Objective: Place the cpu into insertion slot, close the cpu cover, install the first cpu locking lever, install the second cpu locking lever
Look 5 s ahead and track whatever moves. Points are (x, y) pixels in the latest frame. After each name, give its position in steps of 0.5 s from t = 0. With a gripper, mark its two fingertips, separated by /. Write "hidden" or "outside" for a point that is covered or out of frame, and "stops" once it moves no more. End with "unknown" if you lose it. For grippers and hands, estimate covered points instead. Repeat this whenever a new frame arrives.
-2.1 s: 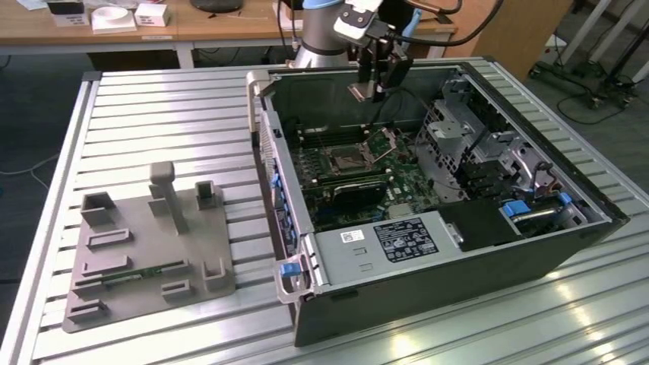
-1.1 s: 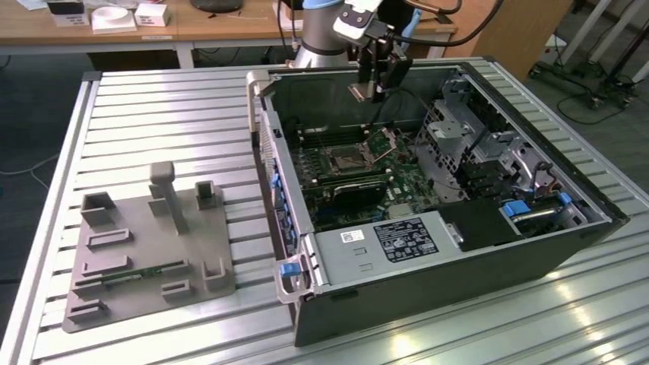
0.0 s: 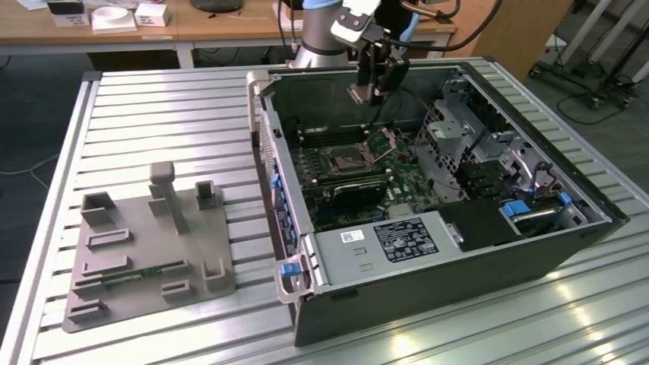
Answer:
silver CPU chip: (363, 92) (363, 93) (362, 94) (362, 95) (361, 97) (361, 100) (360, 102) (359, 103) stops
gripper: (377, 104)/(366, 88) (375, 106)/(365, 90) (375, 107)/(365, 90) (375, 107)/(365, 90) (375, 107)/(365, 91) (374, 110)/(364, 94) (373, 113)/(363, 97) (371, 116)/(362, 100) stops

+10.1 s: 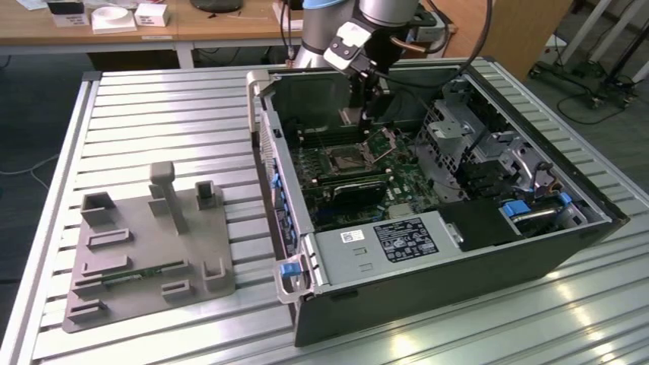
silver CPU chip: (353, 116) (353, 116) (353, 117) (353, 118) (353, 119) (353, 119) (353, 119) (352, 120) (351, 123) (351, 127) (350, 130)
gripper: (365, 127)/(357, 111) (364, 128)/(357, 112) (364, 129)/(356, 113) (364, 130)/(356, 113) (364, 130)/(356, 114) (364, 131)/(356, 114) (364, 131)/(356, 114) (363, 131)/(356, 115) (362, 134)/(354, 118) (361, 137)/(353, 121) (361, 140)/(352, 124)

